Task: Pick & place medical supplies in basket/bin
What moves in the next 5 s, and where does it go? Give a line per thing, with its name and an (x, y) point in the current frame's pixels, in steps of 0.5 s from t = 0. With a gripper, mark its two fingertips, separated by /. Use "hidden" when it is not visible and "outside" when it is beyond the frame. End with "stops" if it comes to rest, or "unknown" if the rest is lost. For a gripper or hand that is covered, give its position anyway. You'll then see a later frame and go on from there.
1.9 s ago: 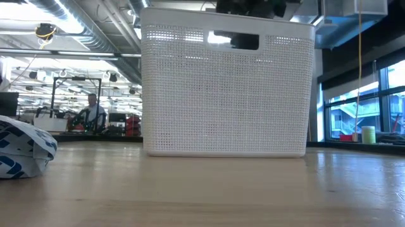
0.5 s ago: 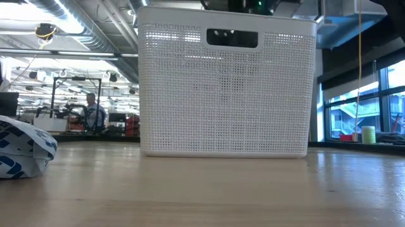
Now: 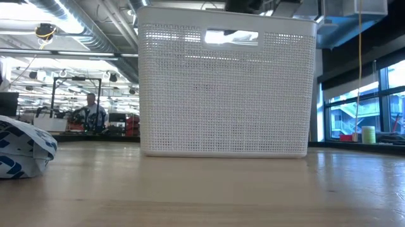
white medical packet with blue cross logos: (18, 148) (18, 148) (18, 148) (13, 148) (62, 158) (147, 141) (232, 119) (272, 110) (283, 110) (290, 118) (271, 117)
left gripper: outside outside (0, 44)/(20, 47) (0, 109)/(8, 106) (0, 146)/(24, 140) (70, 145)/(95, 138) (151, 140)/(172, 134) (186, 139)/(205, 132) (189, 139)/(208, 132) (185, 113)/(214, 107) outside
right gripper: (227, 35)/(250, 22) (283, 16)/(304, 9) (304, 18)/(337, 28) (316, 11)/(349, 28) (323, 20)/(354, 40) outside outside outside outside outside outside

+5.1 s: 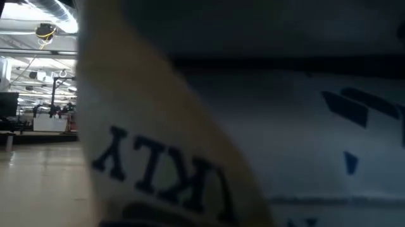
white medical packet with blue cross logos: (266, 117) (252, 120) (335, 35) (283, 17) (240, 7) (237, 38) (232, 80) (231, 112) stops
right gripper: outside outside (316, 41)/(345, 44) outside outside (231, 23)/(248, 23) (228, 66)/(245, 66) (220, 98)/(244, 98) (218, 73)/(245, 75) outside (321, 6)/(345, 0)

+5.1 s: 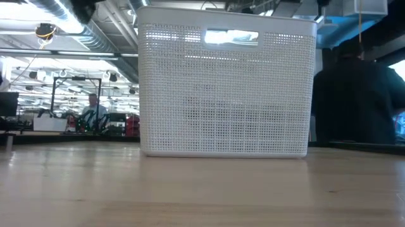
left gripper: (84, 24)/(108, 0) (73, 50)/(103, 24) (65, 71)/(99, 44) (64, 72)/(100, 48) (62, 76)/(101, 53) (62, 83)/(104, 62) (62, 87)/(106, 67) stops
right gripper: (321, 6)/(345, 0) (336, 8)/(351, 16) (345, 11)/(354, 34) (328, 24)/(346, 58) (316, 45)/(339, 73) (316, 48)/(340, 74) stops

